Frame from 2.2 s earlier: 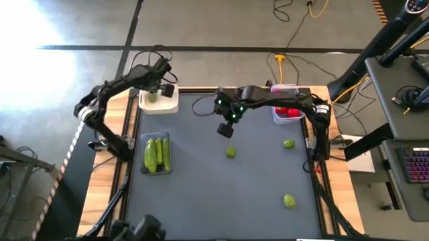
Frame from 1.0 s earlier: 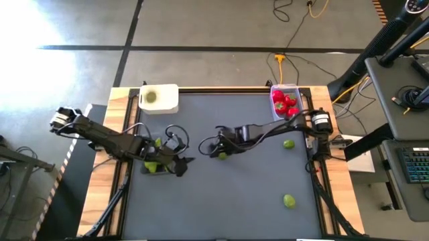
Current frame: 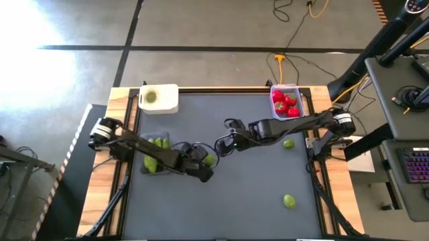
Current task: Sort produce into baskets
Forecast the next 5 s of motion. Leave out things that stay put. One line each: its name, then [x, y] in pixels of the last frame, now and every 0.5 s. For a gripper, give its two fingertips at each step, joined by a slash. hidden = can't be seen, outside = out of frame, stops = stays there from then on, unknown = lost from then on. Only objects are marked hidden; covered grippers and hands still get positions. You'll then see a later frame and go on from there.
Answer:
green lime: [209, 160] [210, 161] hidden hidden hidden hidden hidden hidden hidden [168, 96] [168, 96]
robot's left gripper: [202, 154]/[211, 164] [206, 158]/[213, 167] [204, 144]/[206, 147] [174, 101]/[177, 102] [163, 96]/[167, 97] [159, 100]/[166, 101] [154, 97]/[164, 97] [173, 103]/[180, 110] [187, 136]/[191, 146] [186, 150]/[190, 160] [191, 146]/[196, 156]
robot's right gripper: [221, 148]/[234, 144] [221, 148]/[235, 143] [223, 145]/[236, 139] [224, 117]/[236, 111] [229, 87]/[240, 83] [231, 77]/[241, 72] [223, 84]/[233, 78] [224, 115]/[238, 111] [270, 146]/[286, 140] [281, 148]/[293, 144] [281, 147]/[289, 145]

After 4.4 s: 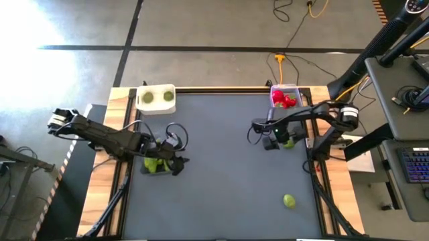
green lime: [289, 143] hidden hidden hidden hidden [231, 165] hidden hidden [226, 168] stops
robot's left gripper: [186, 150]/[190, 160] [190, 147]/[195, 156] [183, 139]/[187, 150] [173, 145]/[176, 155] [173, 162]/[174, 173] [177, 160]/[179, 171] [192, 159]/[192, 172] [205, 158]/[206, 170] [219, 161]/[218, 175] [230, 158]/[230, 171] [228, 158]/[228, 172]
robot's right gripper: [280, 149]/[294, 145] [284, 147]/[293, 144] [231, 147]/[238, 145] [204, 158]/[209, 152] [209, 161]/[213, 153] [220, 161]/[227, 148] [222, 169]/[233, 156] [231, 197]/[244, 186] [237, 202]/[252, 195] [237, 199]/[251, 192] [234, 195]/[249, 187]

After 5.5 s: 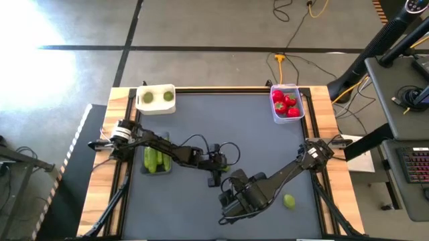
green lime: [225, 167] hidden hidden hidden hidden [170, 105] stops
robot's left gripper: [226, 165]/[227, 171] [206, 130]/[207, 136] [159, 96]/[165, 99] [161, 98]/[166, 100] [162, 96]/[170, 101] [177, 121]/[180, 127] [180, 136]/[178, 144] [178, 152]/[173, 161] [181, 163]/[178, 173] [184, 159]/[183, 170] [174, 168]/[173, 178]
robot's right gripper: [233, 192]/[247, 184] [227, 177]/[240, 168] [225, 172]/[238, 162] [222, 172]/[236, 163] [219, 175]/[233, 167] [244, 193]/[258, 186] [273, 212]/[287, 206] [281, 203]/[295, 198] [281, 208]/[294, 204] [251, 195]/[257, 193] [217, 158]/[222, 155]

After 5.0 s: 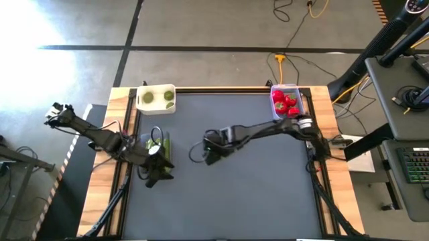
robot's left gripper: [174, 168]/[173, 178] [175, 168]/[176, 178] [184, 156]/[189, 166] [202, 161]/[209, 168] [209, 160]/[218, 167] [204, 147]/[213, 152] [208, 147]/[216, 152] [208, 157]/[213, 159] [187, 123]/[192, 125] [159, 100]/[165, 101] [159, 106]/[165, 106]
robot's right gripper: [217, 158]/[222, 155] [208, 157]/[215, 151] [225, 149]/[234, 140] [233, 149]/[237, 138] [256, 119]/[265, 108] [268, 109]/[279, 100] [258, 105]/[266, 96] [258, 106]/[265, 97] [255, 121]/[262, 113] [252, 124]/[260, 116] [249, 119]/[257, 112]

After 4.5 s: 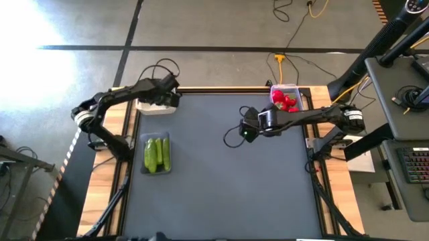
robot's left gripper: [159, 100]/[165, 101] [159, 106]/[165, 106] [154, 104]/[163, 105] [167, 98]/[176, 102] [175, 130]/[181, 138] [170, 127]/[178, 135] [188, 136]/[190, 143] [180, 135]/[181, 142] [172, 135]/[171, 143] stops
robot's right gripper: [252, 124]/[260, 116] [249, 119]/[257, 112] [248, 121]/[257, 114] [252, 117]/[256, 108] [253, 118]/[255, 109] [265, 149]/[266, 146] [269, 142]/[269, 140] [264, 145]/[263, 142] [278, 147]/[277, 144] [283, 142]/[282, 139] [272, 150]/[271, 147]

